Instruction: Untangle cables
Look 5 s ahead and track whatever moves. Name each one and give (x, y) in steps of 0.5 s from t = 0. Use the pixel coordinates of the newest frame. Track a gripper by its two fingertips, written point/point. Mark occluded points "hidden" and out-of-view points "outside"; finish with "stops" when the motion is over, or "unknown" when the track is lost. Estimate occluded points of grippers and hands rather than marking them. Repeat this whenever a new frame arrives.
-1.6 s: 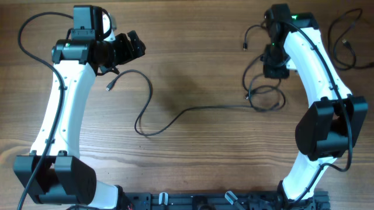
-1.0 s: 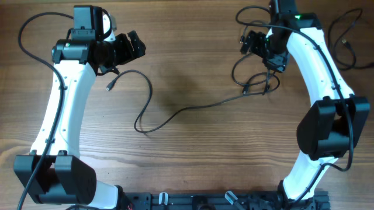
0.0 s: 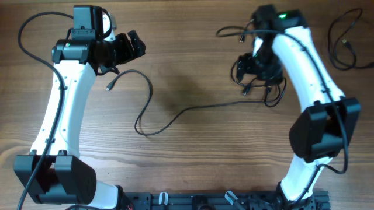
long black cable: (183, 109) (183, 109) (183, 110) (183, 111) (183, 111) (182, 112) (182, 112) (182, 111) (181, 111) (177, 112) (161, 116)
robot's right gripper: (238, 83)/(263, 86) (227, 88)/(249, 87) (231, 104)/(252, 101) (231, 109)/(239, 108) (217, 103)/(218, 103) (240, 92)/(253, 97) (238, 83)/(250, 89) (247, 85)/(260, 91) (241, 90)/(250, 95) (233, 86)/(234, 87) (195, 78)/(196, 78)

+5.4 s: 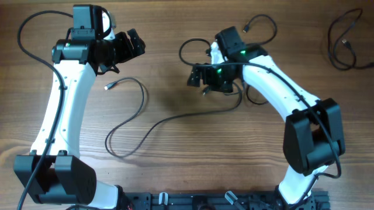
short black cable: (256, 64) (255, 65) (255, 65) (245, 65) (254, 67) (290, 70) (346, 85) (351, 80) (345, 70) stops
robot's left gripper: (119, 57)/(144, 45) (119, 57)/(144, 45) (119, 57)/(144, 45) (119, 57)/(144, 45) (119, 56)/(144, 44) (120, 55)/(144, 43) (120, 55)/(144, 43) (120, 55)/(144, 43) (120, 55)/(144, 43) (119, 62)/(144, 50) (85, 73)/(106, 55)
robot's right gripper: (189, 83)/(212, 88) (222, 44)/(246, 48) (218, 63)/(238, 63) (208, 65)/(219, 68) (203, 61)/(203, 61) (277, 8)/(277, 8) outside outside (365, 22)/outside (282, 37)/(302, 54) (189, 84)/(212, 77)

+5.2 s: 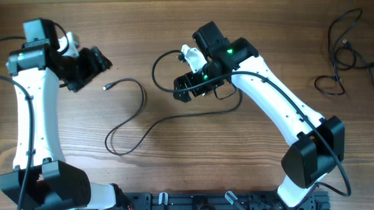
long black cable: (162, 116) (162, 116) (162, 116) (163, 109) (185, 70) (198, 62) (203, 65) (201, 63) stops
robot's left gripper: (95, 79)/(113, 65) (143, 120)/(162, 116) (142, 124)/(162, 124) (152, 129)/(155, 128) (189, 42)/(189, 42) (204, 45)/(204, 45) (216, 55)/(216, 55) (209, 37)/(209, 37) (206, 23)/(206, 23) (202, 17)/(206, 12) (173, 12)/(178, 3)
robot's right gripper: (176, 95)/(200, 85) (238, 47)/(263, 55) (239, 49)/(263, 58) (239, 50)/(263, 57) (237, 51)/(260, 58) (226, 38)/(244, 43) (229, 46)/(245, 36) (219, 61)/(223, 46) (197, 48)/(199, 40) (197, 42)/(198, 42) (200, 38)/(201, 38)

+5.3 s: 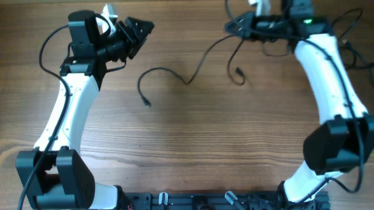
long black cable: (199, 66) (288, 58) (358, 53) (355, 62) (352, 70) (349, 73) (349, 73) (351, 73) (355, 76) (358, 85) (358, 85)
robot's left gripper: (146, 39)/(154, 27) (146, 45)/(155, 35) (147, 45)/(157, 35) (149, 46)/(159, 36) (151, 48)/(161, 38) (151, 50)/(161, 40) (151, 50)/(161, 40) (150, 50)/(160, 40) (150, 50)/(160, 39) (153, 47)/(165, 39) (131, 51)/(153, 44)
robot's right gripper: (231, 24)/(232, 24) outside outside outside outside (363, 50)/(364, 80) outside outside outside (363, 37)/outside (288, 15)/(316, 21)

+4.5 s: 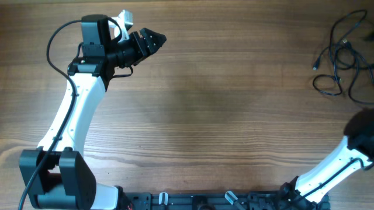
robot's left gripper: (153, 47)/(165, 39) (131, 51)/(153, 44) (102, 47)/(136, 42) (102, 47)/(135, 43) (102, 47)/(135, 43) (101, 47)/(135, 43) (101, 47)/(135, 43) (101, 47)/(135, 43) (101, 47)/(135, 43) (101, 49)/(135, 44) (90, 46)/(127, 47)
robot's right gripper: (363, 37)/outside (288, 15)/(316, 21) (296, 30)/(321, 29) (288, 34)/(323, 42) (288, 30)/(323, 40) (288, 17)/(328, 11) (275, 75)/(312, 66) (260, 108)/(293, 99) (254, 114)/(285, 104) stops

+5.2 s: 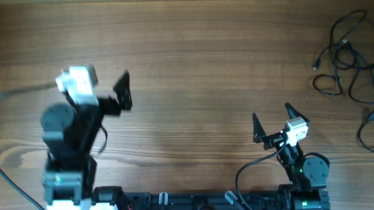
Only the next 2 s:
robot's left gripper: (91, 70)/(127, 72) (93, 103)/(126, 104) (100, 111)/(131, 111) stops

